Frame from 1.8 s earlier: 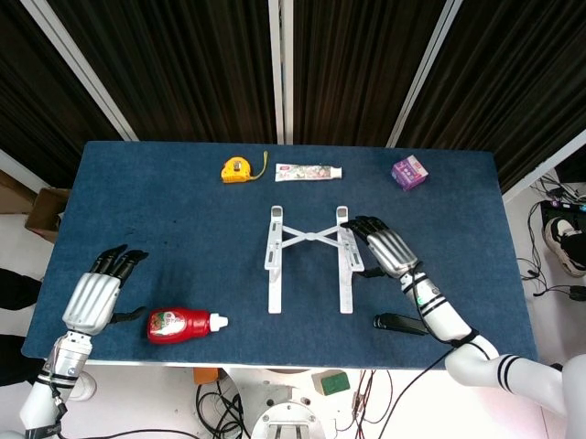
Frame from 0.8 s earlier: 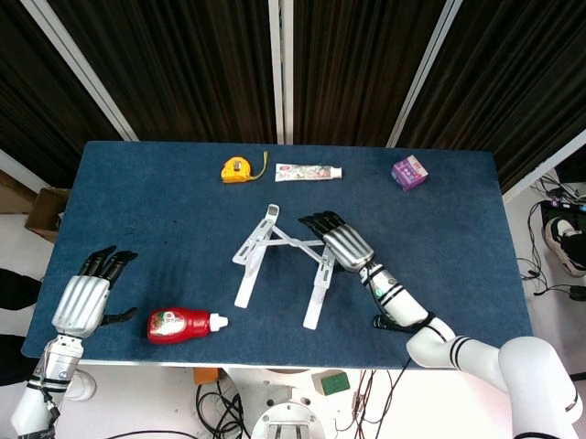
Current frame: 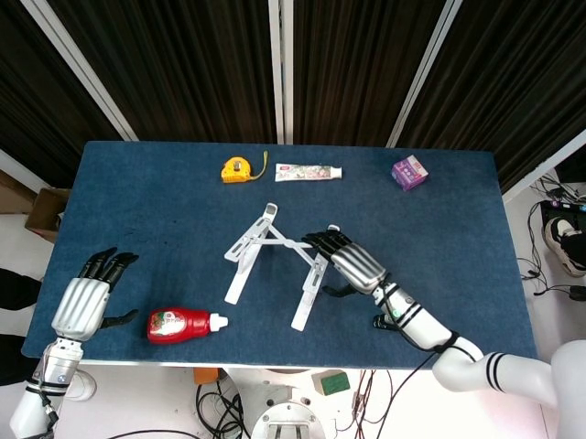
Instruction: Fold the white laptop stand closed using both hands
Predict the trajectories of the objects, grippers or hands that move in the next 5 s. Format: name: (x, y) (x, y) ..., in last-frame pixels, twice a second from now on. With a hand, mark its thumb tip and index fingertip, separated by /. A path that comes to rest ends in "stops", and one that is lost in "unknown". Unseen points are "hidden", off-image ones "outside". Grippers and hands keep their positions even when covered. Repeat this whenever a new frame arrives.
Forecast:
white laptop stand: (283, 262) (282, 256) (298, 235) (299, 238) (299, 238) (299, 238) (300, 236) stops
left robot hand: (137, 311)/(138, 256) (131, 311)/(130, 256) (125, 315)/(124, 260) (128, 312)/(126, 258) (129, 311)/(128, 256) (130, 311)/(128, 256) (127, 312)/(125, 257) (123, 314)/(120, 259) (117, 316)/(112, 261) (109, 320)/(102, 265) (111, 320)/(104, 265)
right robot hand: (322, 288)/(302, 239) (315, 256)/(306, 197) (337, 206)/(352, 160) (339, 214)/(348, 162) (340, 258)/(339, 200) (317, 269)/(310, 219) (317, 261)/(315, 218) (303, 262)/(298, 220) (269, 258)/(262, 219) (238, 235)/(238, 201) (241, 244)/(236, 207)

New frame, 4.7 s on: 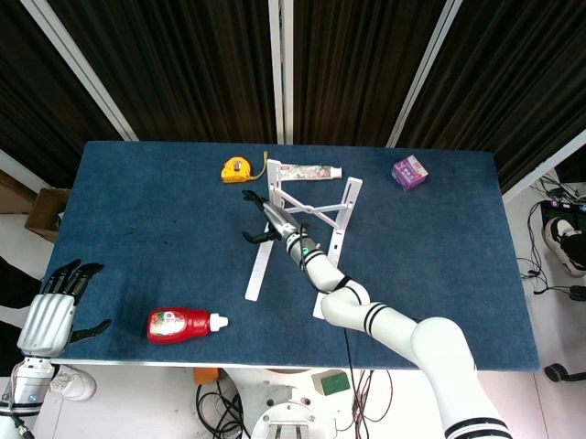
white laptop stand: (303, 234) (302, 231) (302, 231) (302, 231) (294, 248) (293, 252) (293, 252) (293, 252) (293, 252) (293, 252) (299, 253)
left robot hand: (111, 320)/(103, 265) (112, 319)/(104, 264) (119, 315)/(114, 261) (119, 314)/(114, 259) (109, 298)/(103, 242) (161, 263)/(168, 208) (217, 235)/(232, 184) (244, 228)/(261, 179) (251, 230)/(268, 181) (254, 235)/(273, 187) (265, 242)/(284, 198)
right robot hand: (243, 232)/(244, 198) (240, 252)/(232, 213) (345, 238)/(345, 186) (359, 217)/(361, 168) (347, 271)/(335, 223) (350, 294)/(334, 256) (346, 298)/(335, 270) (339, 294)/(332, 270) (335, 287)/(326, 265) (332, 284)/(323, 262) (331, 282)/(321, 260)

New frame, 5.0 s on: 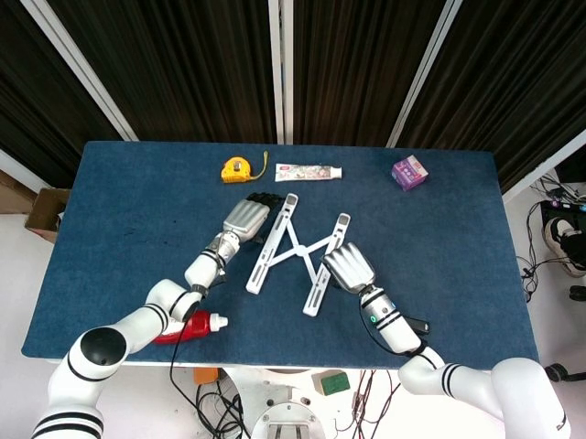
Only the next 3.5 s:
left robot hand: (265, 242)/(284, 198) (273, 255)/(295, 212) (267, 253)/(285, 204) (214, 240)/(222, 183) (200, 243)/(202, 186) (198, 243)/(201, 186) (194, 243)/(195, 186) (167, 248)/(166, 189)
right robot hand: (331, 282)/(321, 260) (323, 280)/(312, 257) (322, 283)/(307, 256) (309, 289)/(270, 262) (301, 288)/(266, 265) (304, 287)/(270, 265) (302, 285)/(273, 264) (311, 287)/(277, 260)

